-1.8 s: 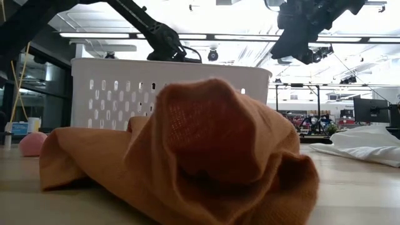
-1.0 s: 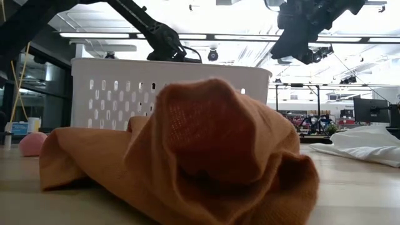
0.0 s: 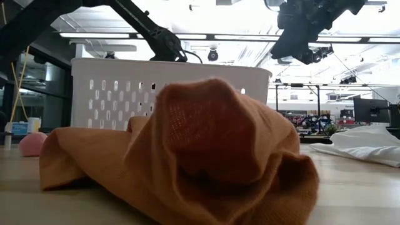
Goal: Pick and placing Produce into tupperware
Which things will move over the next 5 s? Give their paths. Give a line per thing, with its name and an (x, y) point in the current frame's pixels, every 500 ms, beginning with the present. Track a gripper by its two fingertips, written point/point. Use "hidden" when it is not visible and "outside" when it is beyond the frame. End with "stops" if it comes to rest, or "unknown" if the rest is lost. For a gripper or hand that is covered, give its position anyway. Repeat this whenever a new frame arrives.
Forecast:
robot's left gripper: (153, 141)/(169, 142) (156, 141)/(168, 142) (155, 141)/(169, 142) (154, 141)/(169, 142) (155, 141)/(168, 142) (155, 141)/(168, 142) (155, 141)/(168, 142) (152, 141)/(166, 142) (160, 128)/(172, 129) (171, 97)/(181, 95) (182, 59)/(192, 50)
robot's right gripper: (271, 55)/(272, 59) (271, 55)/(272, 59) (271, 55)/(272, 59) (271, 55)/(272, 59) (271, 55)/(272, 59) (271, 55)/(272, 59) (271, 55)/(272, 59) (271, 55)/(272, 59) (271, 55)/(272, 59) (271, 50)/(272, 54) (269, 38)/(269, 42)

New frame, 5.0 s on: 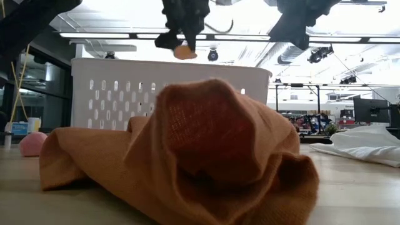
orange toy produce: (184, 52) (186, 24) hidden hidden (160, 11) (160, 35) (161, 59) (152, 80) (143, 93) (141, 96) (141, 96)
robot's left gripper: (182, 59)/(192, 50) (184, 23)/(191, 7) outside outside (167, 38)/(174, 17) (165, 80)/(174, 64) (162, 76)/(167, 58) (164, 94)/(163, 82) (160, 102)/(156, 92) stops

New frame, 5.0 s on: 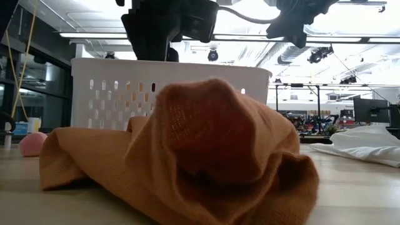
orange toy produce: (141, 96) (141, 96) (122, 125) stops
robot's left gripper: (160, 102)/(156, 90) (158, 101)/(154, 87) (160, 103)/(155, 84) (159, 94)/(156, 79) (168, 40)/(168, 37) (157, 3)/(157, 2) outside (83, 5)/(83, 5) (77, 11)/(77, 11) (53, 22)/(53, 22) (70, 52)/(70, 52)

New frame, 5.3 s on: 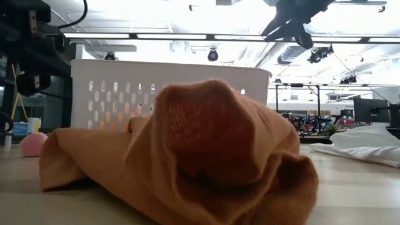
robot's left gripper: (72, 77)/(72, 77) (60, 82)/(60, 82) (70, 85)/(70, 85) (82, 84)/(82, 84) (88, 86)/(86, 78) (89, 93)/(86, 87) (90, 108)/(87, 102) (88, 115)/(83, 112) (97, 114)/(91, 109) (102, 122)/(96, 118) (107, 131)/(102, 129)

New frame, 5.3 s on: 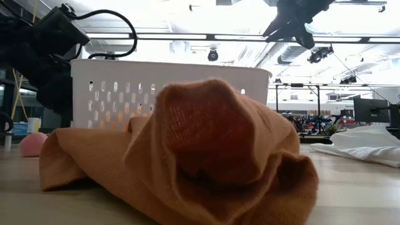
robot's left gripper: (109, 133)/(105, 132) (115, 133)/(111, 132) (118, 134)/(116, 133) (123, 139)/(122, 140) (124, 140)/(124, 141) (124, 140)/(125, 141) (124, 140)/(124, 141) (124, 140)/(124, 141) (124, 140)/(124, 141) (131, 134)/(131, 134) (126, 139)/(124, 142)

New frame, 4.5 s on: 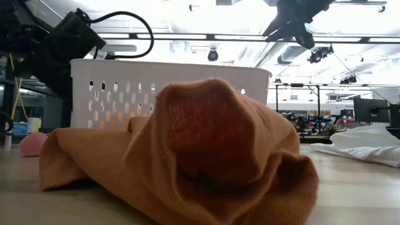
robot's left gripper: (131, 134)/(131, 134) (126, 139)/(124, 142) (125, 140)/(124, 142) (125, 140)/(124, 142) (125, 140)/(124, 141) (129, 137)/(128, 138) (134, 135)/(137, 133) (140, 132)/(141, 128) (140, 132)/(140, 130) (143, 140)/(142, 138) (145, 140)/(143, 139)

